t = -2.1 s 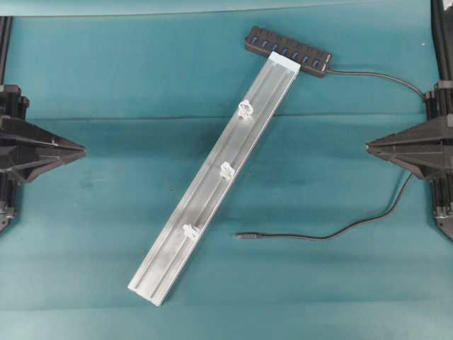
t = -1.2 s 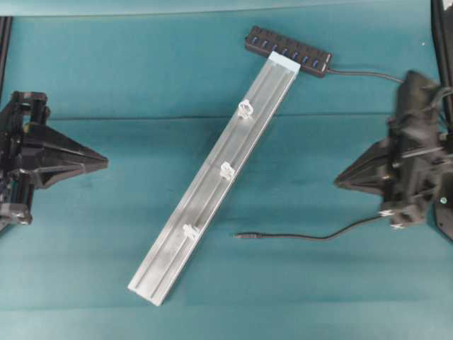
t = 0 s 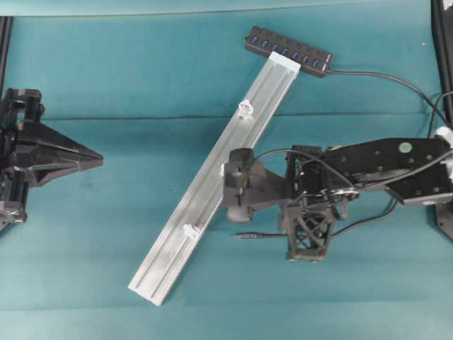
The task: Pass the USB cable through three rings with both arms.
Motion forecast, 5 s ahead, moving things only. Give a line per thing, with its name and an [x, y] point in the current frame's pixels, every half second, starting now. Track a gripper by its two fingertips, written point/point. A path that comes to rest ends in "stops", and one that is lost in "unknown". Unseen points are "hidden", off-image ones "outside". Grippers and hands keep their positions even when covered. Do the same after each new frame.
black USB cable: [379, 217] [379, 217] [379, 217] [379, 217] [379, 217] [379, 217] [379, 217] [379, 217] [382, 205] [385, 189] [390, 165]
robot's left gripper: [98, 158]/[98, 158] [98, 159]/[98, 159] [99, 162]/[99, 162] [96, 161]/[96, 161] [96, 159]/[96, 159] [95, 157]/[95, 157] [87, 154]/[87, 154] [85, 153]/[85, 153] [81, 145]/[81, 145] [81, 134]/[81, 134] [78, 127]/[78, 128]
robot's right gripper: [286, 230]/[285, 205] [269, 249]/[275, 205] [274, 249]/[277, 207] [275, 255]/[276, 212] [276, 255]/[276, 214] [276, 254]/[275, 216] [274, 254]/[273, 217] [272, 239]/[272, 231] [273, 230]/[274, 224] [271, 220]/[270, 213] [273, 180]/[271, 173]

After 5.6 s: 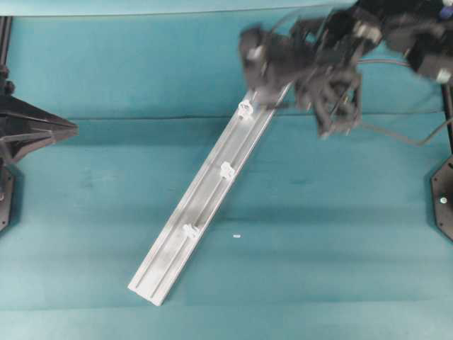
black USB cable: [396, 135] [405, 116] [408, 105] [402, 105] [397, 102] [391, 94] [385, 87] [380, 84] [373, 82] [365, 81] [361, 81]
robot's left gripper: [74, 127]/[74, 127] [65, 127]/[65, 127] [61, 125]/[61, 125] [61, 125]/[61, 125] [56, 111]/[56, 111] [66, 104]/[64, 123] [82, 95]/[83, 136] [104, 94]/[108, 142] [101, 94]/[105, 140] [103, 95]/[107, 141] [139, 96]/[150, 137]
robot's right gripper: [299, 111]/[297, 104] [322, 52]/[320, 45] [326, 46]/[323, 40] [311, 61]/[308, 56] [302, 66]/[299, 61] [289, 71]/[285, 66] [281, 78]/[277, 74] [274, 84]/[271, 80] [271, 88]/[267, 84] [262, 94]/[259, 90] [259, 99]/[255, 95]

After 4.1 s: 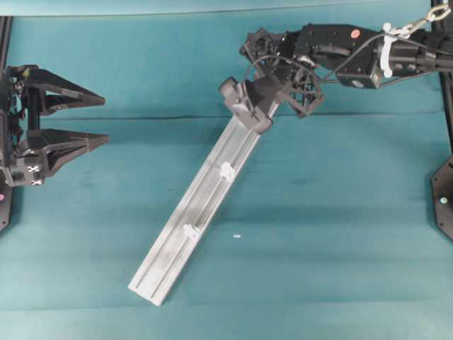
black USB cable: [372, 82] [363, 81] [361, 81] [360, 81] [360, 81] [360, 81] [360, 81] [360, 81] [360, 80] [359, 78] [358, 75]
robot's left gripper: [101, 94]/[105, 140] [107, 96]/[111, 142] [151, 89]/[163, 130] [203, 102]/[218, 137] [219, 106]/[235, 140] [231, 107]/[247, 140] [237, 109]/[250, 135] [243, 119]/[245, 124] [239, 118]/[241, 123] [239, 123]/[241, 127] [231, 136]/[233, 140]
robot's right gripper: [269, 90]/[265, 86] [260, 97]/[256, 93] [259, 99]/[255, 95] [257, 102]/[253, 97] [256, 104]/[253, 99] [256, 104]/[252, 100] [256, 104]/[252, 100] [256, 106]/[252, 101] [250, 104]/[247, 99] [260, 121]/[240, 87] [268, 105]/[252, 69]

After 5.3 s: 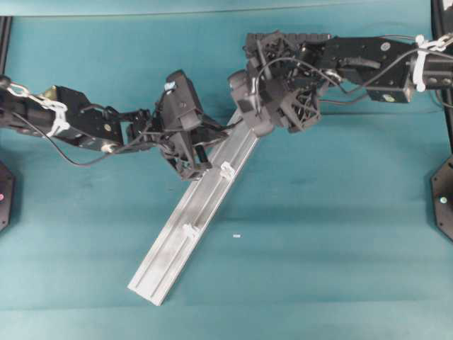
black USB cable: [358, 74] [361, 71] [361, 71] [361, 71] [361, 71] [361, 71] [362, 72] [364, 73] [365, 74] [366, 74] [371, 74]
robot's left gripper: [227, 137]/[229, 141] [220, 131]/[222, 135] [219, 132]/[220, 136] [219, 132]/[220, 136] [219, 132]/[220, 136] [197, 125]/[209, 159] [159, 124]/[172, 161] [124, 123]/[136, 160] [108, 121]/[121, 159] stops
robot's right gripper: [265, 112]/[248, 76] [254, 128]/[239, 90] [242, 130]/[228, 92] [236, 121]/[229, 102] [235, 120]/[232, 113] [234, 121]/[230, 115] [244, 121]/[239, 116] [247, 129]/[241, 125] [253, 126]/[247, 121] [261, 129]/[255, 125] [257, 133]/[251, 129]

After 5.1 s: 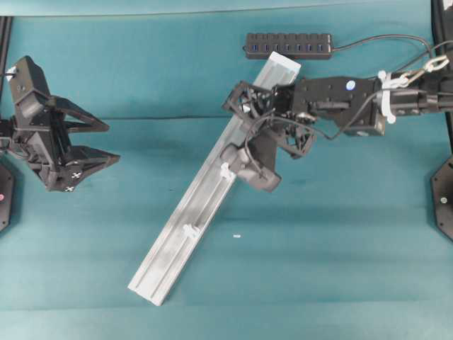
black USB cable: [372, 74] [375, 73] [371, 71] [365, 69] [361, 66] [360, 66] [360, 66] [360, 66] [360, 66] [358, 64] [358, 62]
robot's left gripper: [107, 123]/[120, 159] [107, 123]/[120, 159] [107, 123]/[120, 159] [110, 125]/[121, 161] [135, 143]/[146, 177] [182, 158]/[196, 192] [199, 166]/[216, 197] [215, 169]/[232, 201] [220, 166]/[233, 192] [222, 179]/[224, 185] [222, 179]/[225, 185]
robot's right gripper: [255, 135]/[249, 131] [250, 146]/[244, 142] [239, 153]/[233, 149] [238, 160]/[232, 156] [236, 163]/[230, 159] [238, 161]/[232, 155] stops

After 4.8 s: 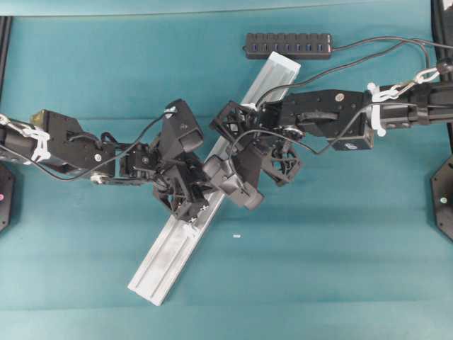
black USB cable: [358, 62] [357, 61] [355, 60] [346, 62] [337, 60] [329, 61] [327, 61] [325, 61] [323, 61] [319, 62] [315, 63]
robot's left gripper: [221, 179]/[224, 185] [226, 179]/[228, 184] [223, 182]/[225, 187] [206, 188]/[208, 192] [202, 198]/[204, 201] [198, 197]/[200, 201] [198, 197]/[200, 201] [197, 195]/[200, 199] [196, 182]/[208, 204] [168, 171]/[179, 206] [114, 166]/[116, 209]
robot's right gripper: [238, 162]/[233, 157] [251, 168]/[224, 142] [245, 172]/[217, 139] [253, 181]/[223, 148] [237, 180]/[207, 147] [227, 194]/[198, 163] [223, 191]/[203, 169] [216, 182]/[212, 178] [215, 181]/[211, 177] [218, 179]/[214, 175] [220, 192]/[215, 189]

